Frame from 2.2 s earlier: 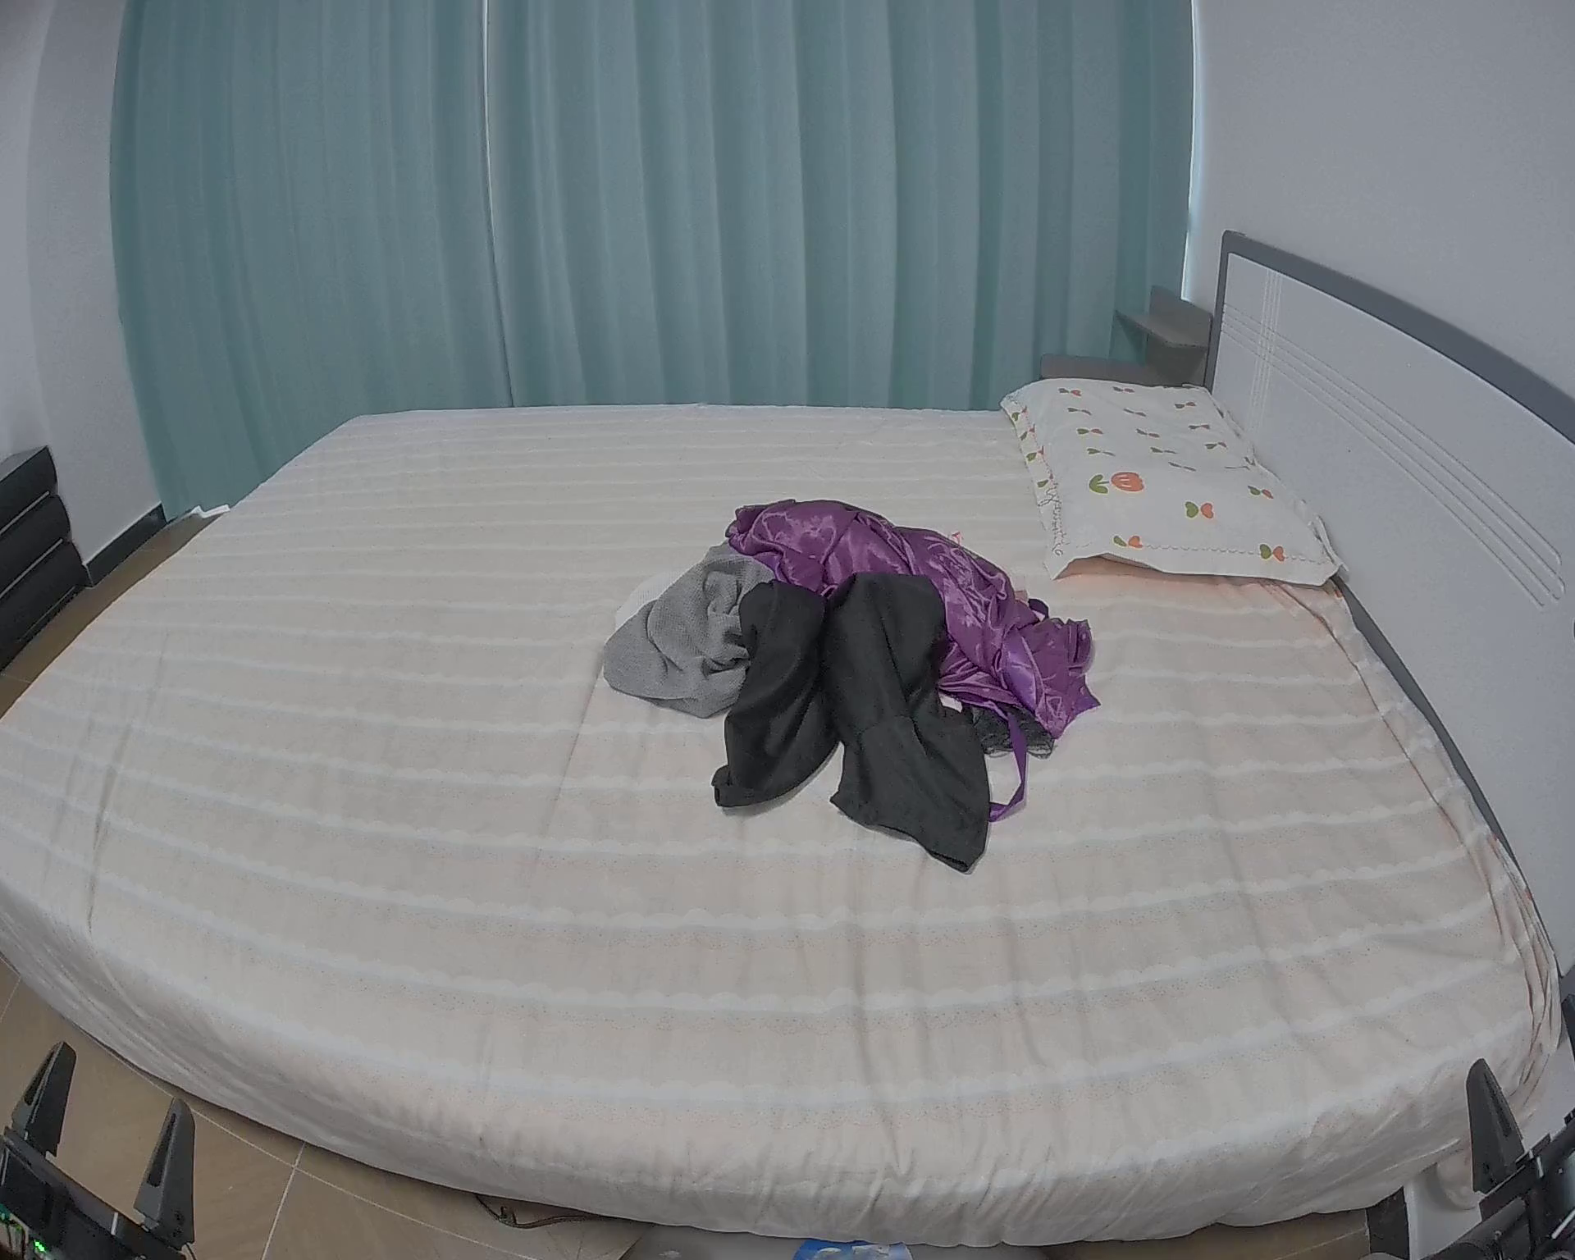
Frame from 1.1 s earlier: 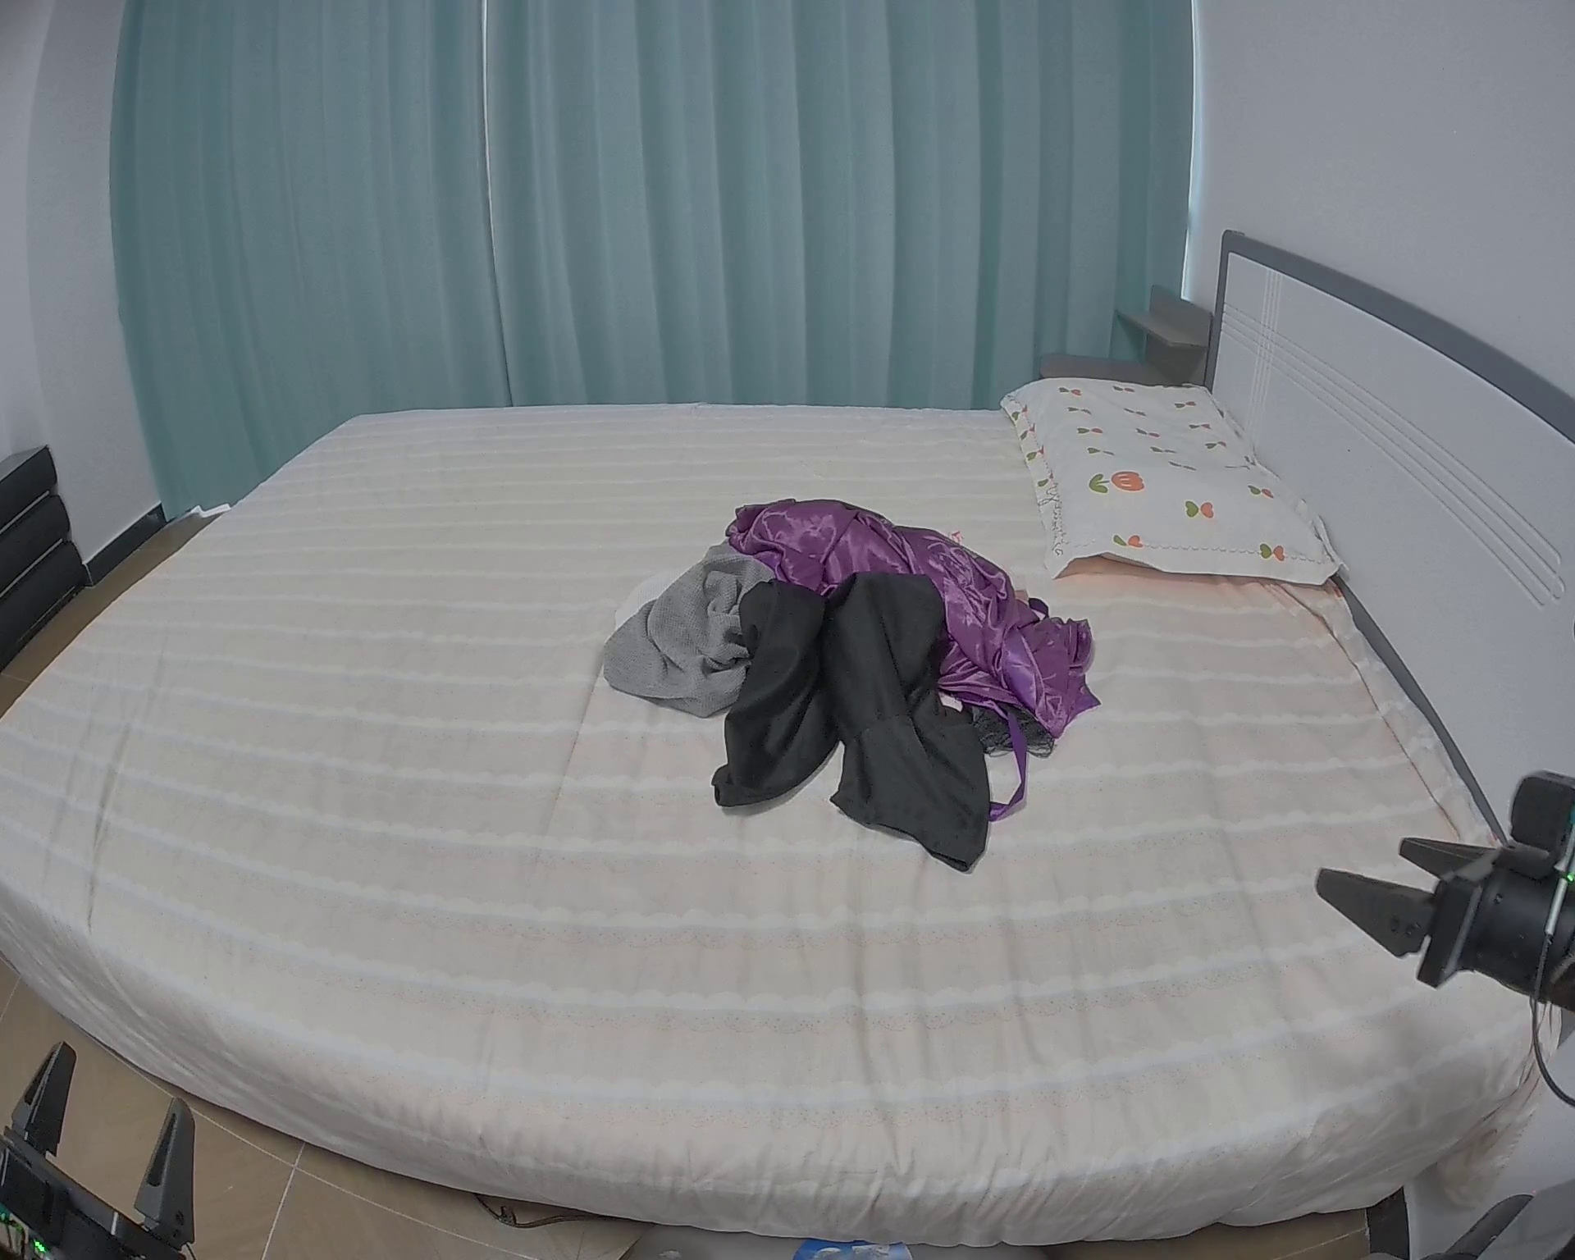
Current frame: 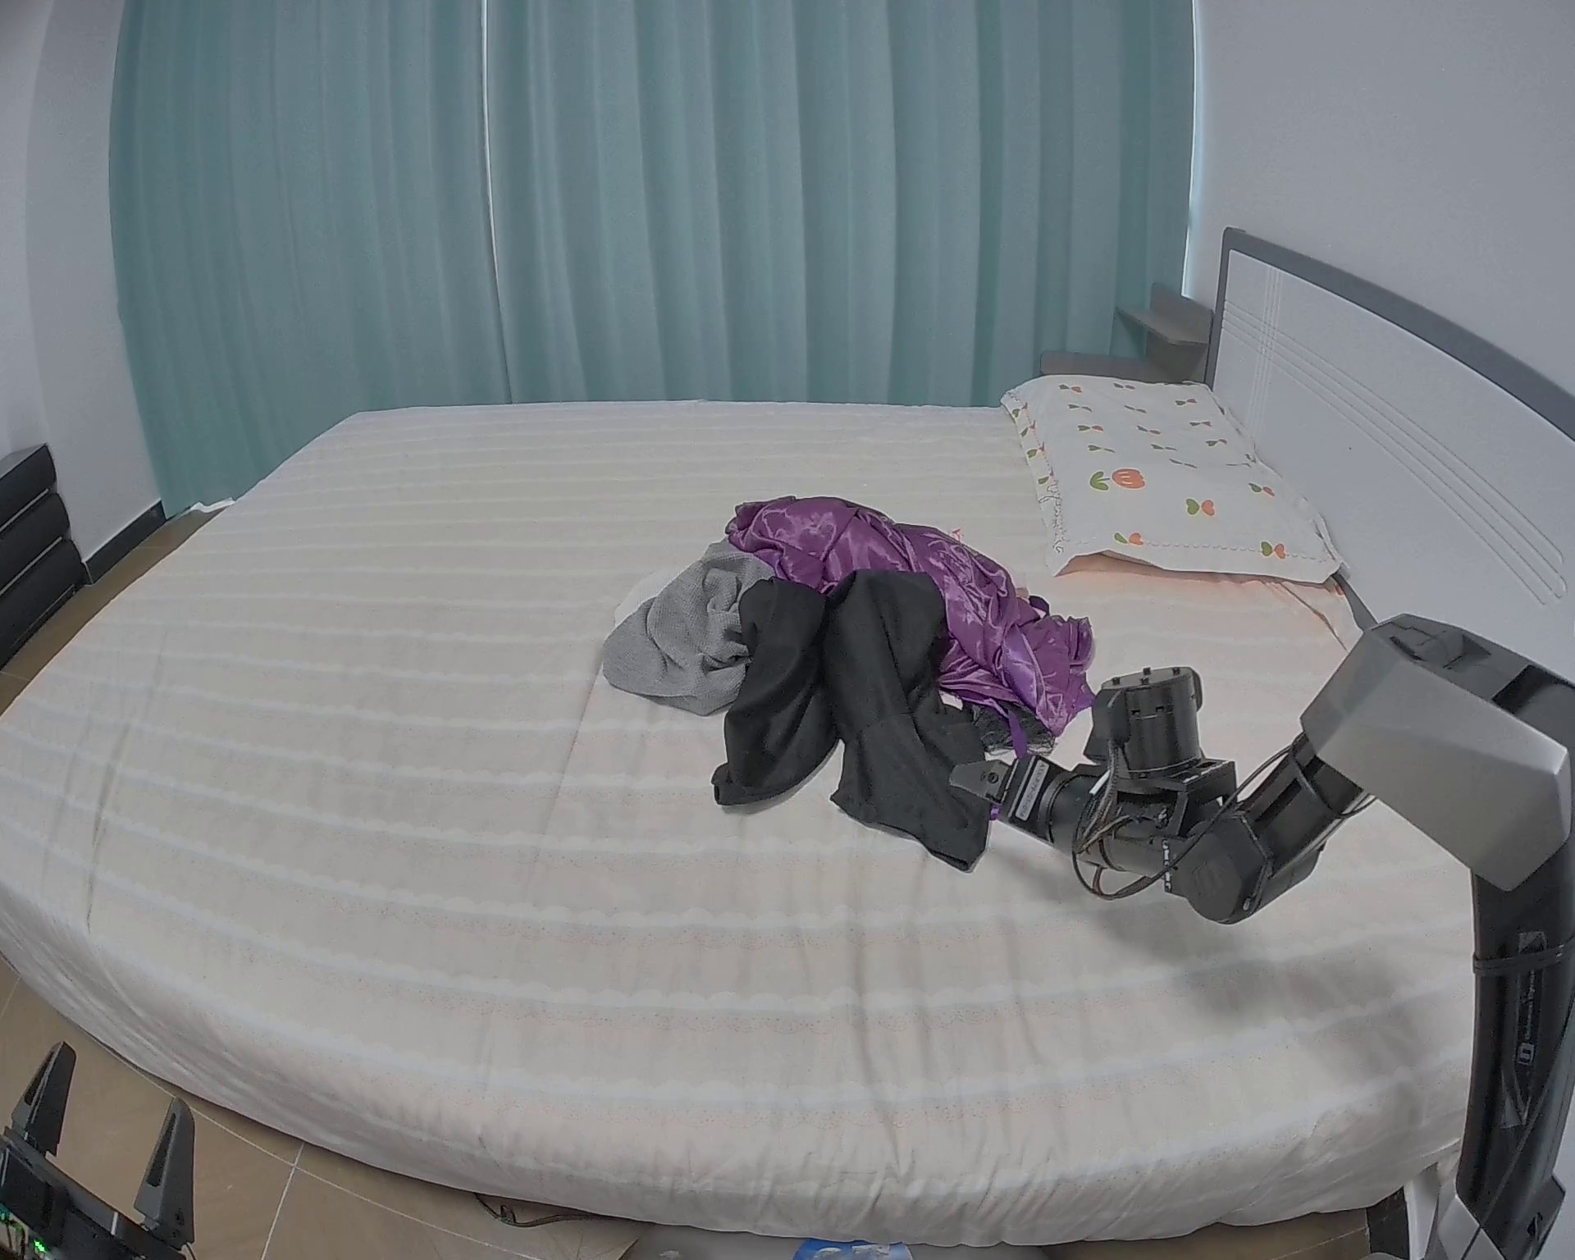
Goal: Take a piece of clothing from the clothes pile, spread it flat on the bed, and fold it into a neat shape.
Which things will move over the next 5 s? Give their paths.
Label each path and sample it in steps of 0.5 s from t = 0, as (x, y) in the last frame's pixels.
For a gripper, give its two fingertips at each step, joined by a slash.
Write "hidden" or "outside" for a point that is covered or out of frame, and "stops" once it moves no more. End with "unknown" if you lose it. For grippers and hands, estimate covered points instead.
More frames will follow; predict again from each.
black T-shirt: (859, 706) (859, 706) (858, 705) (855, 700) (859, 696) (881, 721) (928, 726) (934, 730) (935, 737) (937, 740) (957, 732)
robot's left gripper: (70, 1047)/(178, 1102) (70, 1047)/(178, 1102) (70, 1047)/(178, 1102) (70, 1047)/(178, 1102) (70, 1047)/(178, 1102) (70, 1047)/(179, 1102) (73, 1047)/(185, 1107) (39, 1018)/(131, 1066) (73, 913)/(167, 973) (284, 930)/(396, 991) (518, 905)/(650, 941)
robot's right gripper: (961, 778)/(1044, 821) (905, 816)/(991, 854) (901, 806)/(958, 834) (946, 823)/(950, 826) (983, 759)/(988, 763) (1024, 644)/(1028, 647) (1064, 546)/(1068, 550) (1080, 558)/(1084, 562) (1081, 575)/(1085, 579) (1086, 581)/(1090, 585) (1105, 521)/(1109, 525)

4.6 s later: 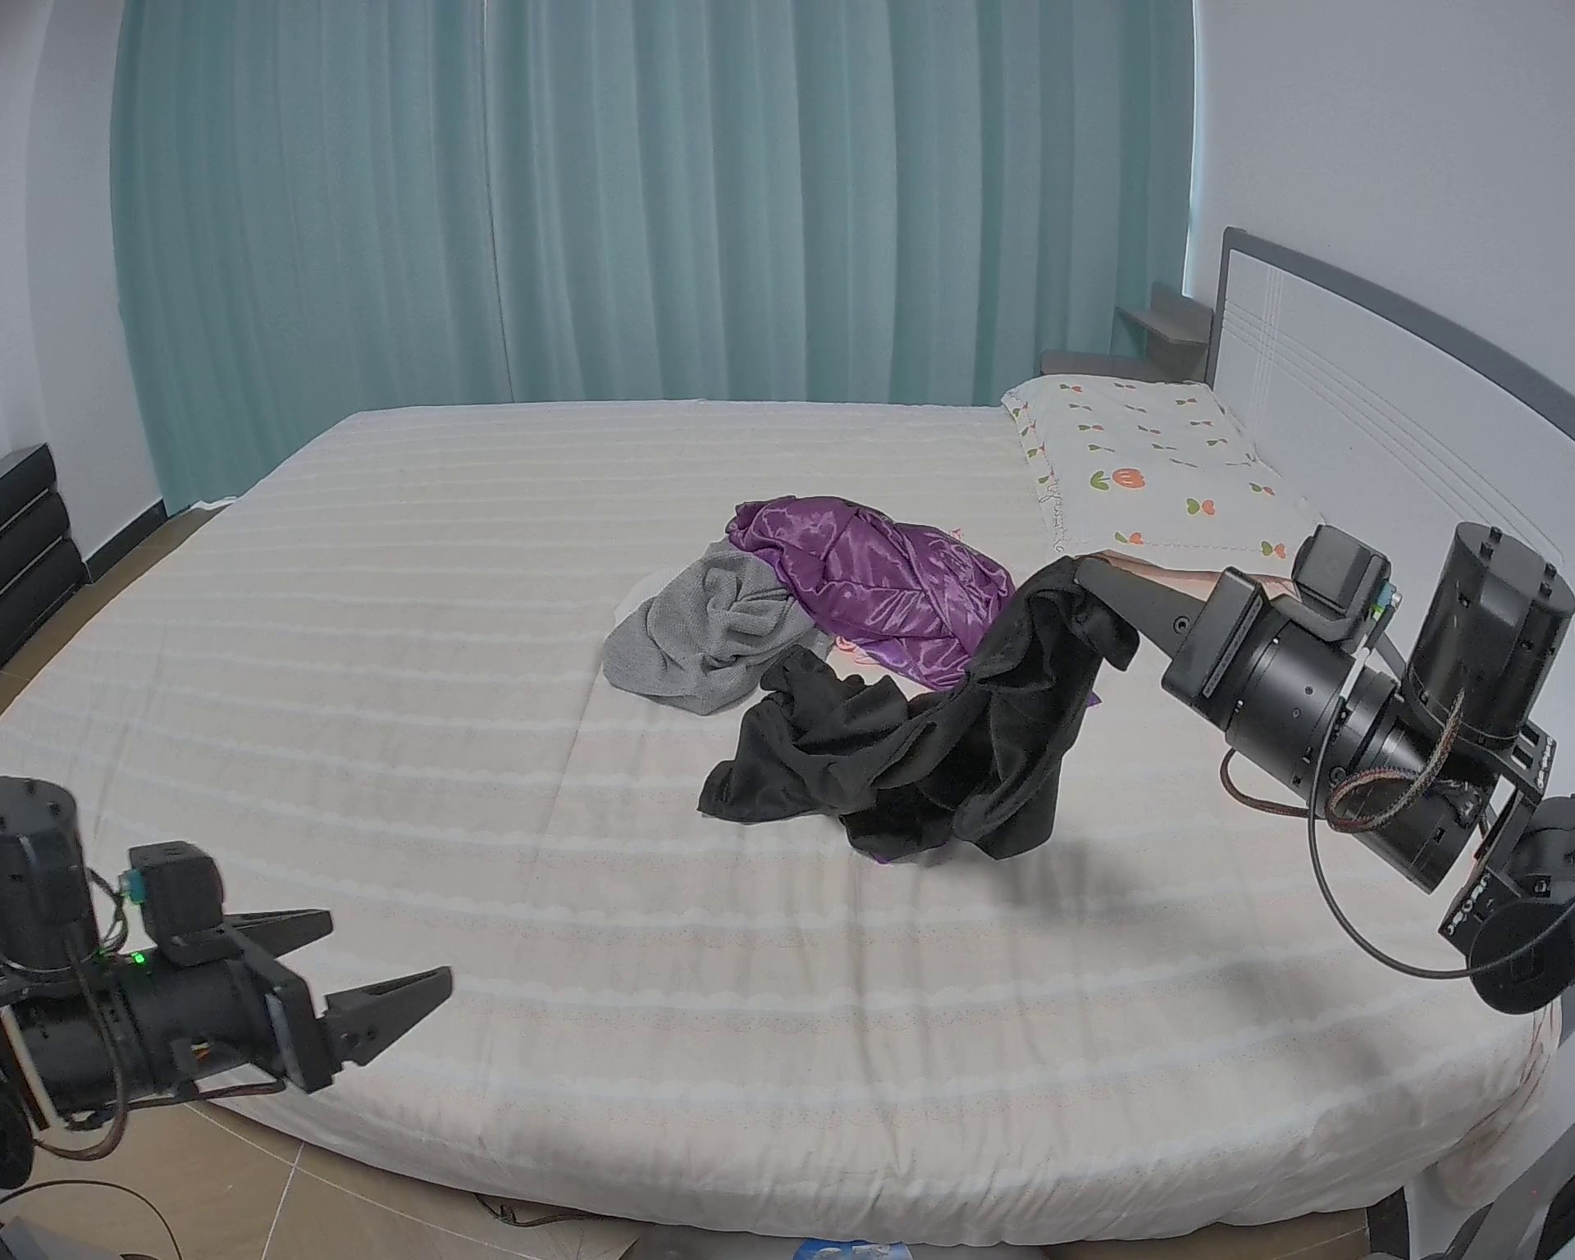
black T-shirt: (938, 738) (962, 731) (970, 733) (975, 733) (979, 733) (985, 735) (983, 763) (970, 820) (930, 743) (869, 854) (861, 874)
robot's left gripper: (326, 920)/(442, 977) (563, 892)/(697, 924) (679, 864)/(804, 881) (678, 830)/(791, 838) (699, 846)/(808, 855) (727, 831)/(836, 841) (754, 822)/(762, 822) (672, 761)/(679, 760) (520, 633)/(528, 630) (533, 797)/(539, 792) (545, 878)/(552, 874)
robot's right gripper: (1089, 574)/(1093, 578) (1108, 510)/(1112, 515) (1120, 489)/(1123, 494) (1142, 473)/(1145, 478) (1149, 462)/(1152, 467) (1152, 447)/(1155, 452) (1153, 469)/(1155, 474) (1142, 538)/(1146, 542) (1159, 465)/(1162, 469) (1110, 699)/(1114, 703) (1120, 751)/(1124, 754)

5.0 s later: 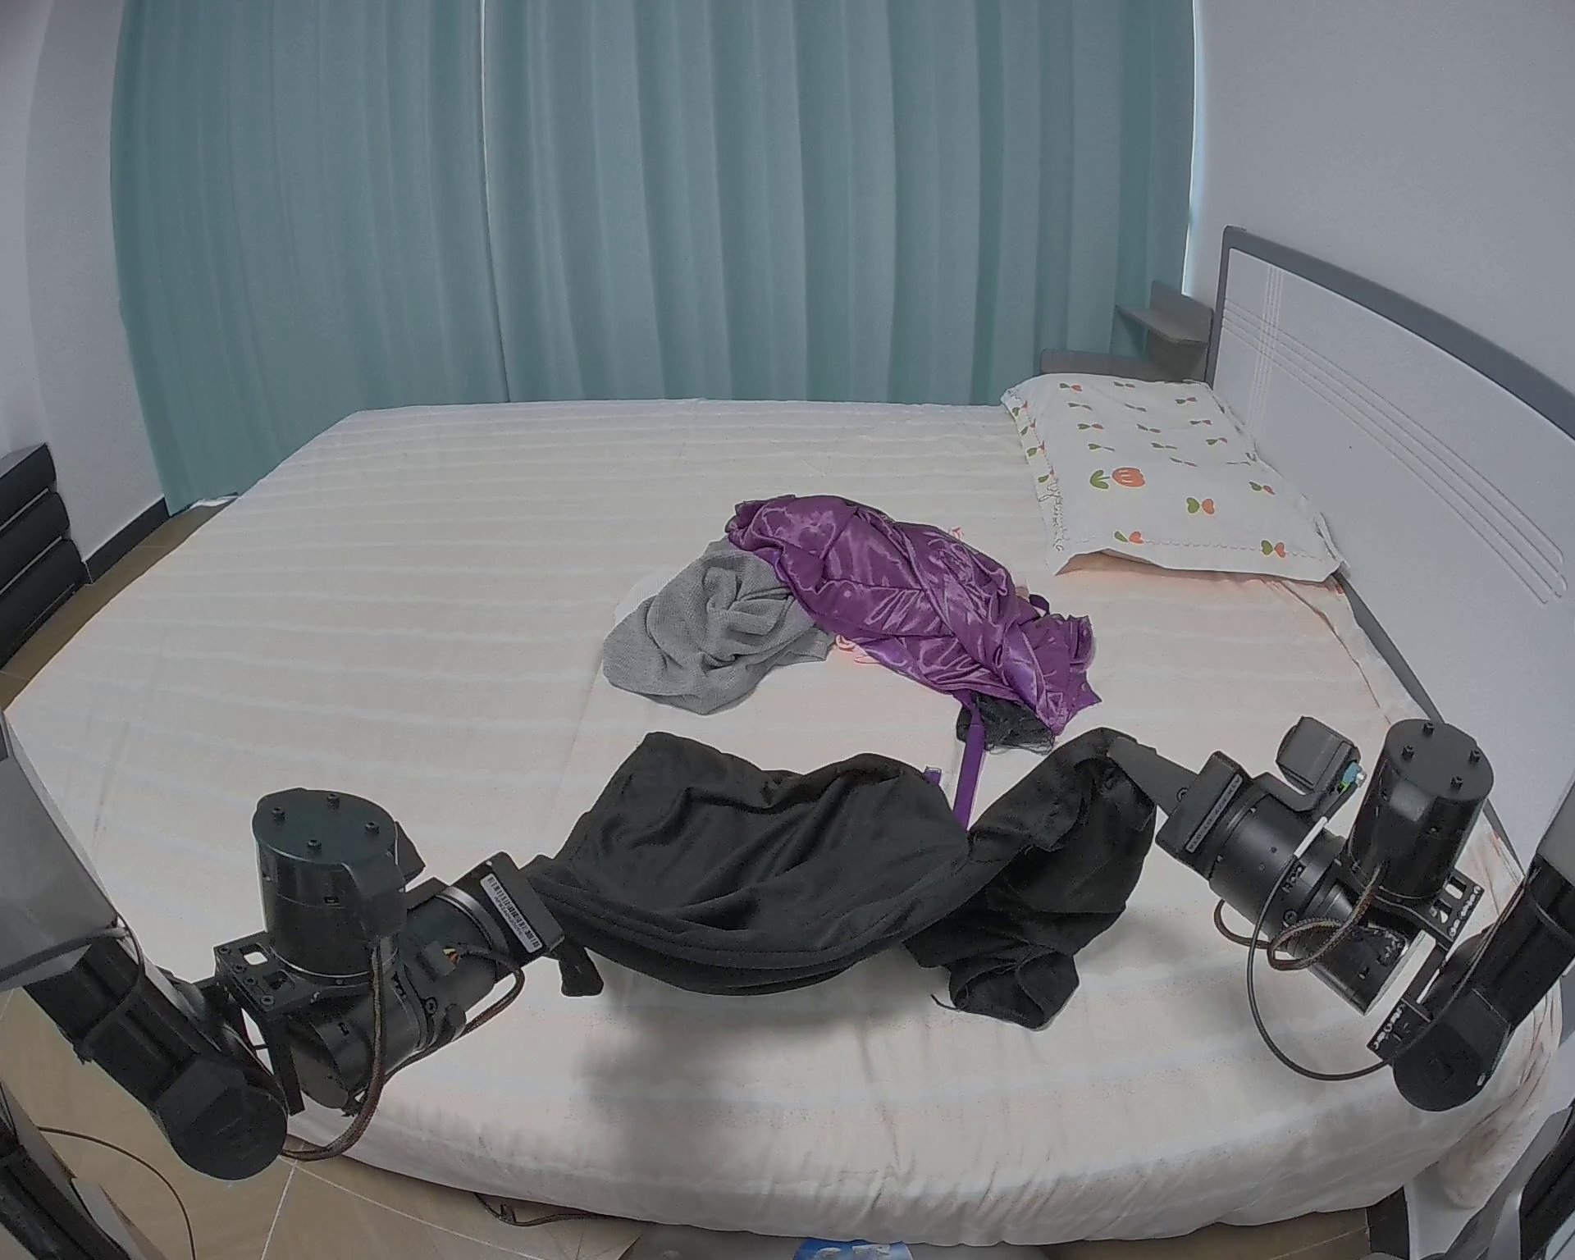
black T-shirt: (861, 874) (864, 864) (856, 847) (874, 848) (894, 852) (924, 865) (949, 877) (958, 885) (964, 892) stops
robot's left gripper: (545, 878)/(552, 874) (543, 884)/(550, 880) (542, 869)/(548, 865) (541, 853)/(547, 848) (533, 837)/(539, 832) (532, 836)/(538, 831) (533, 839)/(539, 834) (532, 842)/(538, 837) (530, 841)/(537, 836) (523, 859)/(529, 854) (515, 860)/(521, 855)
robot's right gripper: (1120, 751)/(1124, 754) (1127, 751)/(1130, 754) (1129, 749)/(1133, 752) (1130, 745)/(1133, 748) (1135, 736)/(1138, 740) (1140, 725)/(1144, 729) (1144, 714)/(1147, 718) (1141, 720)/(1144, 724) (1136, 726)/(1139, 729) (1151, 743)/(1154, 747) (1235, 738)/(1237, 741)

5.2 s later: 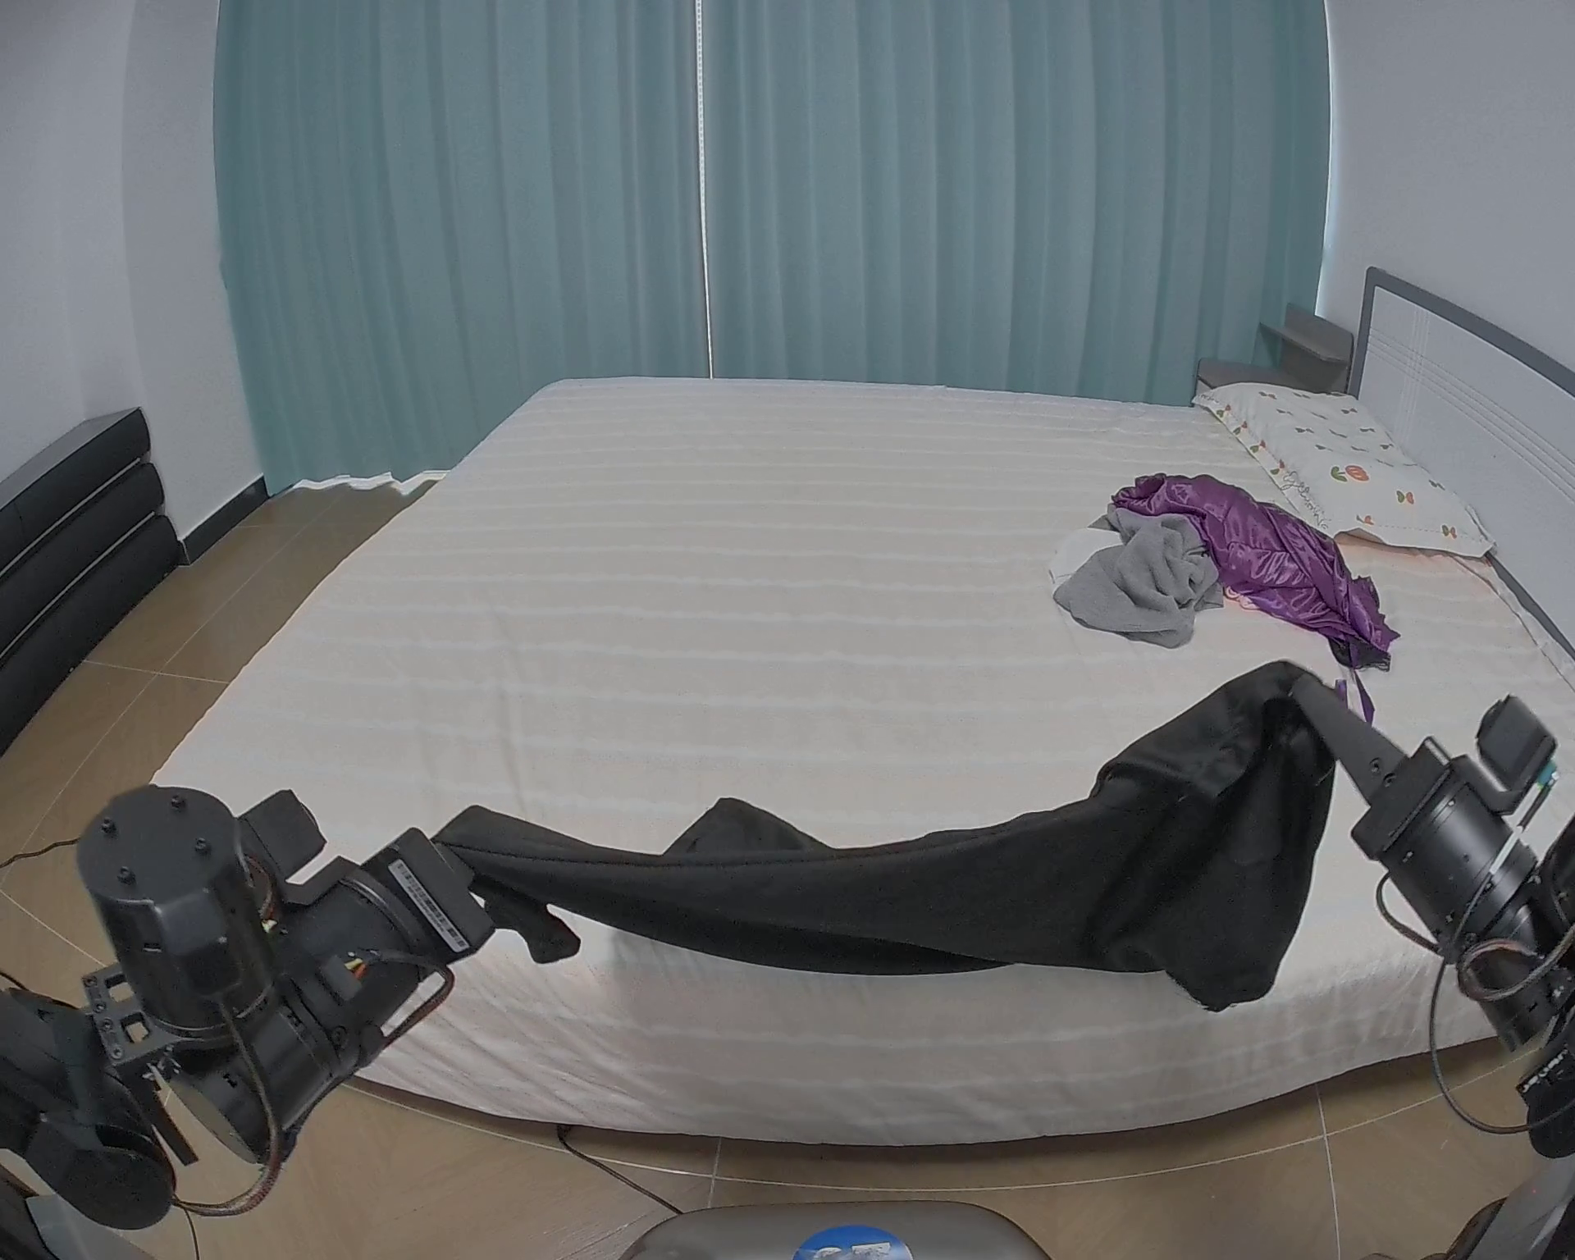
black T-shirt: (972, 891) (960, 751) (918, 743) (895, 803) (884, 876) (878, 905) (871, 922) (866, 934) stops
robot's left gripper: (479, 827)/(486, 823) (402, 660)/(409, 653) (465, 552)/(472, 545) (544, 558)/(552, 552) (608, 634)/(614, 630) (607, 742)/(673, 701) (550, 755)/(635, 700) (535, 729)/(611, 661) (497, 759)/(567, 682) (455, 811)/(529, 729) (461, 920)/(547, 844)
robot's right gripper: (1301, 693)/(1304, 695) (1438, 480)/(1440, 485) (1331, 377)/(1335, 383) (1205, 437)/(1210, 440) (1138, 550)/(1143, 553) (1070, 655)/(1130, 680) (1113, 623)/(1183, 672) (1172, 599)/(1233, 657) (1181, 633)/(1236, 700) (1181, 720)/(1236, 786) (1195, 786)/(1249, 848)

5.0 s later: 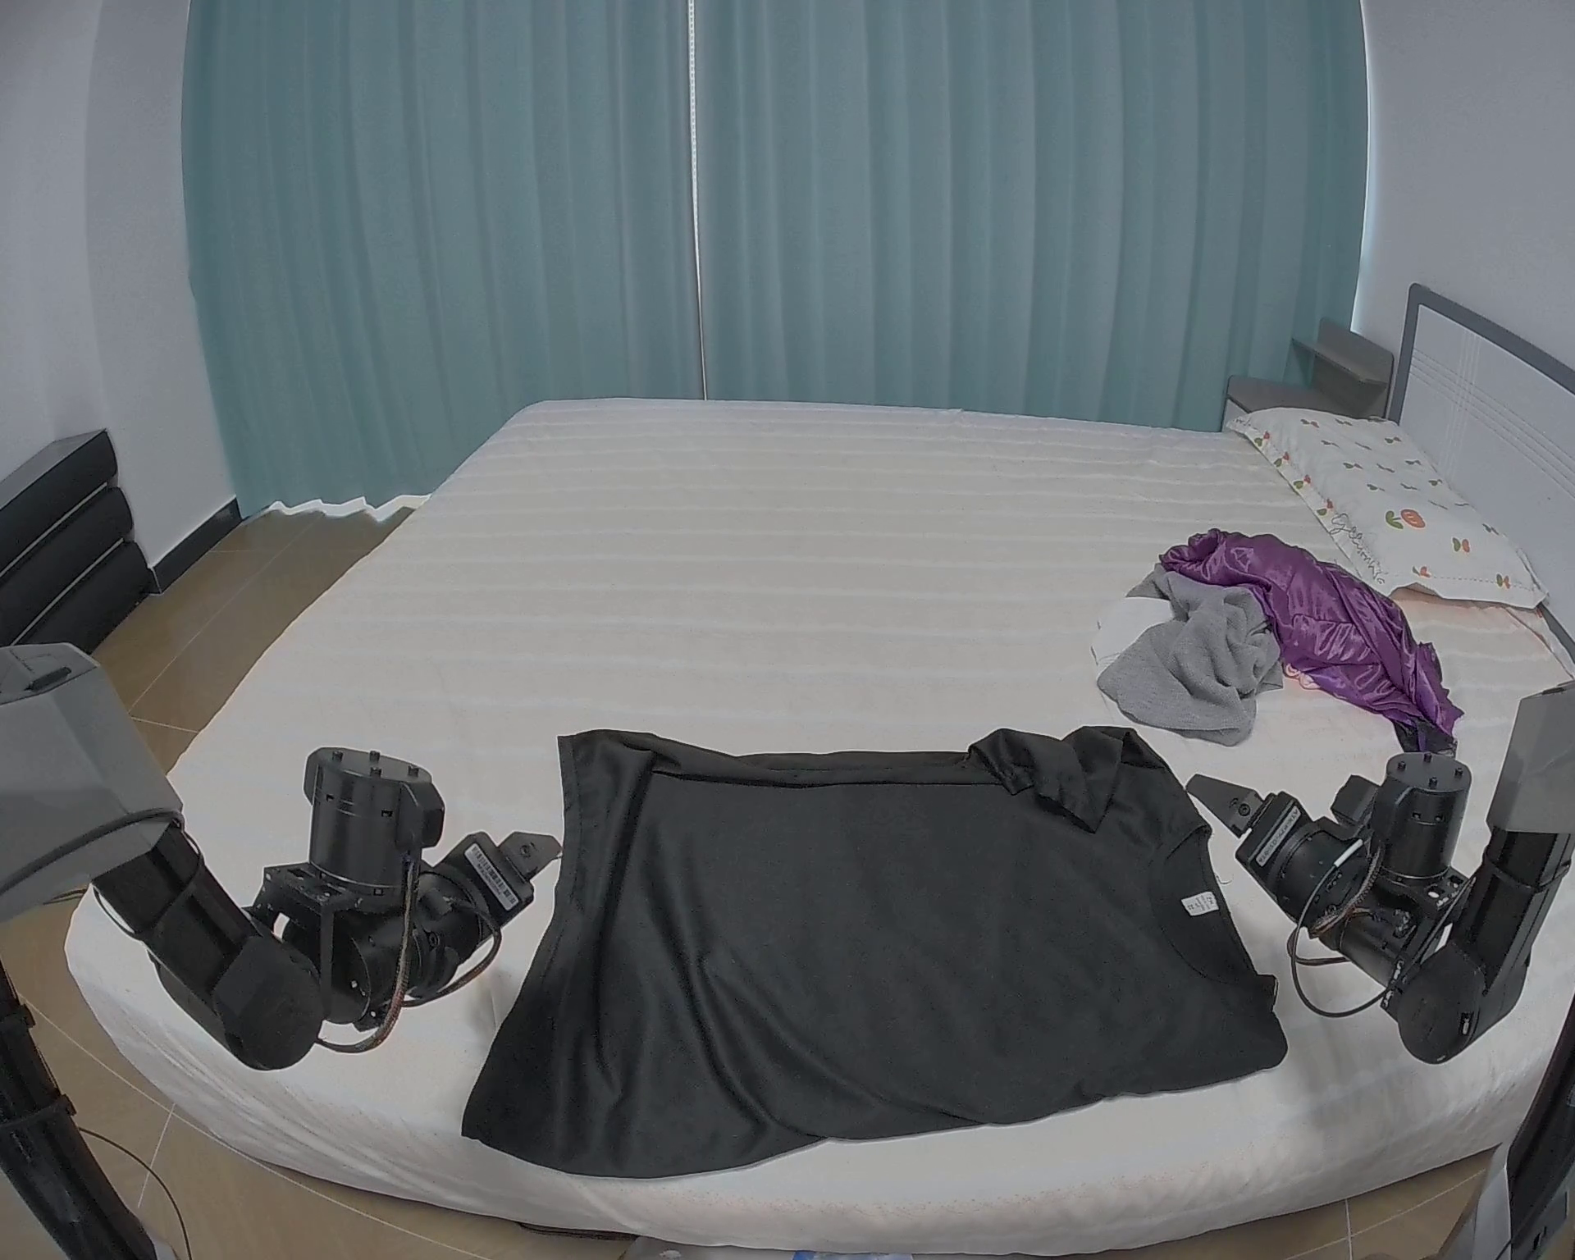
black T-shirt: (866, 942) (861, 916) (854, 874) (845, 873) (815, 884) (815, 884) (815, 884) (812, 884) (809, 884) (805, 882) (791, 876)
robot's left gripper: (461, 920)/(547, 844) (461, 945)/(545, 869) (467, 955)/(548, 875) (472, 960)/(555, 881) (454, 993)/(542, 923) (414, 1039)/(508, 986) (406, 1043)/(489, 990) (424, 1045)/(429, 1042) (401, 1041)/(406, 1038) (400, 1036)/(404, 1033) (393, 1018)/(398, 1015)
robot's right gripper: (1195, 786)/(1249, 848) (1182, 804)/(1239, 864) (1178, 809)/(1235, 868) (1173, 816)/(1231, 875) (1167, 828)/(1225, 886) (1165, 837)/(1224, 894) (1162, 846)/(1221, 903) (1176, 881)/(1243, 926) (1164, 936)/(1233, 970) (1178, 912)/(1181, 915) (1155, 793)/(1159, 795)

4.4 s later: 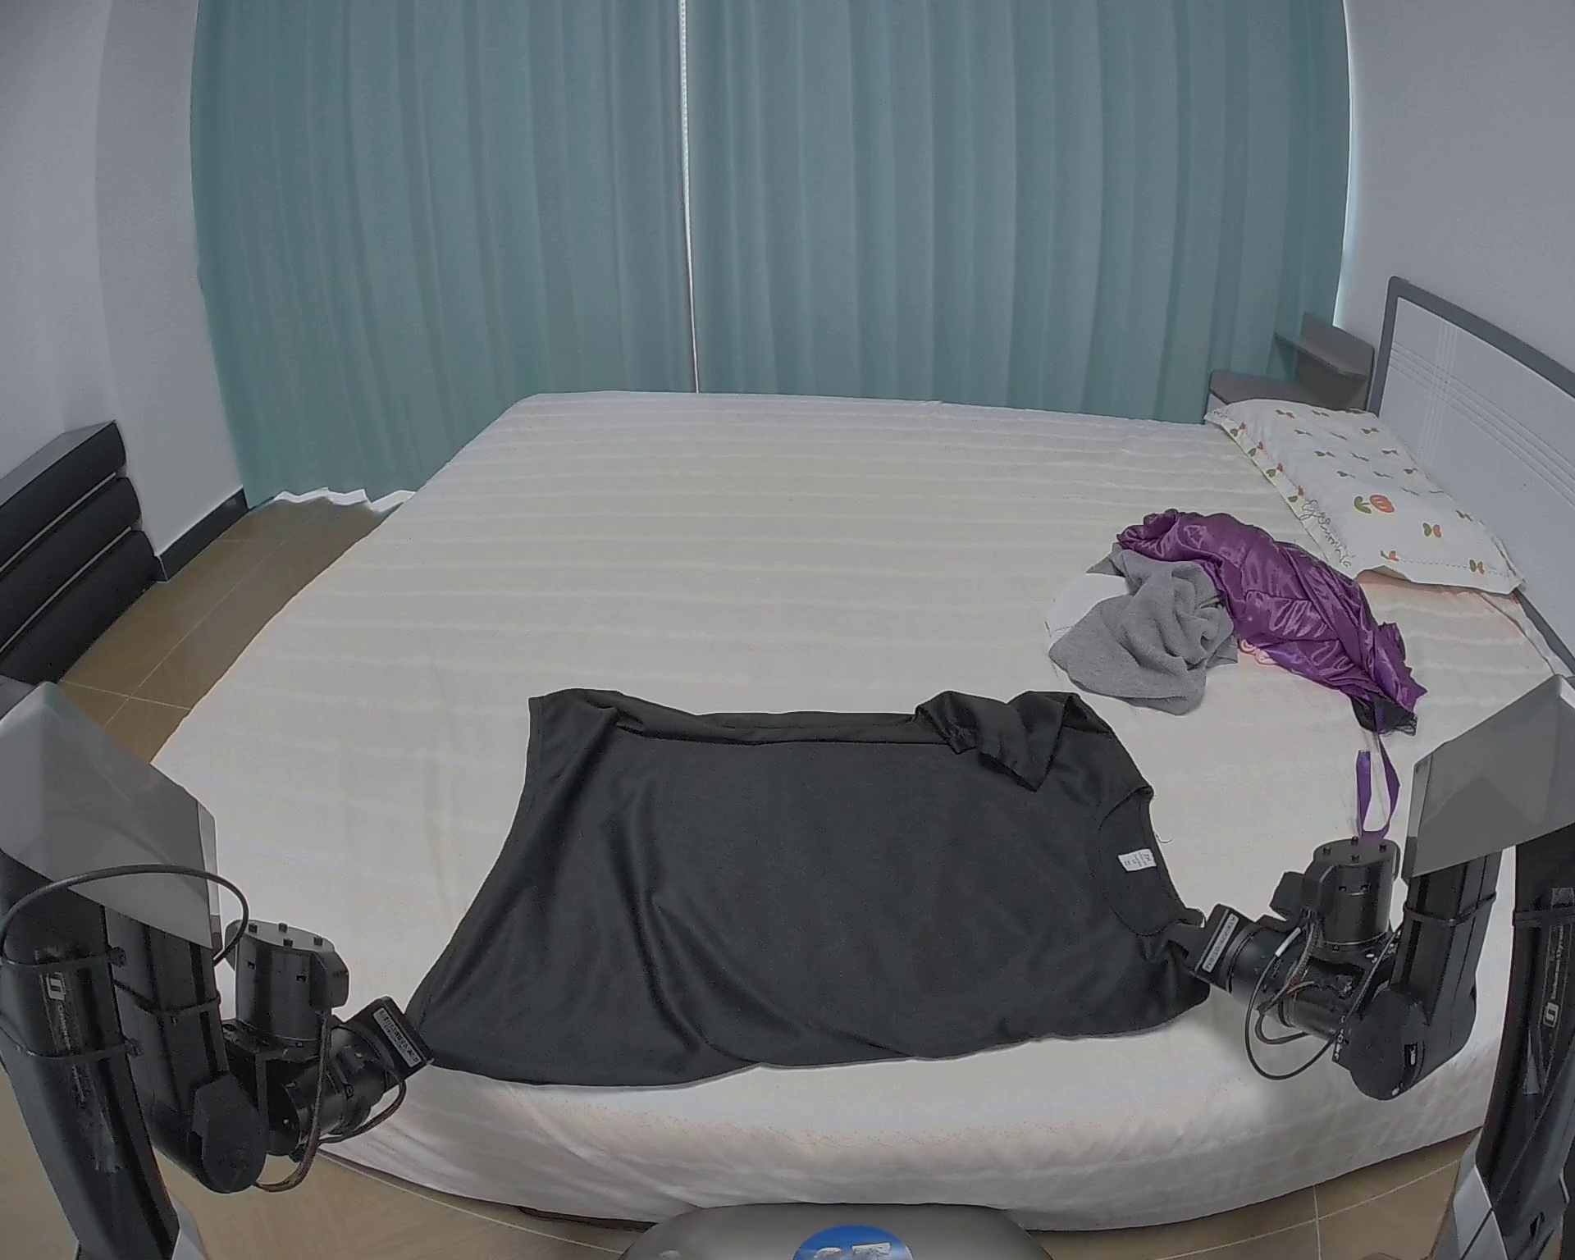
black T-shirt: (807, 884) (794, 877) (781, 871) (777, 867) (778, 866) (778, 868) (795, 877) (813, 893) (829, 911) stops
robot's left gripper: (400, 1038)/(405, 1035) (394, 1021)/(399, 1018) (393, 1011)/(398, 1008) (394, 1013)/(398, 1010) (394, 1014)/(398, 1011) (394, 1014)/(398, 1011) (392, 1011)/(396, 1008) stops
robot's right gripper: (1178, 935)/(1182, 937) (1162, 816)/(1166, 818) (1112, 743)/(1118, 747) (1074, 731)/(1140, 777) (1090, 859)/(1157, 899) (1085, 910)/(1107, 921) (1156, 932)/(1160, 934) (1216, 974)/(1220, 976) (1229, 1029)/(1251, 1037) (1191, 1007)/(1261, 1033) (1162, 982)/(1232, 1012)

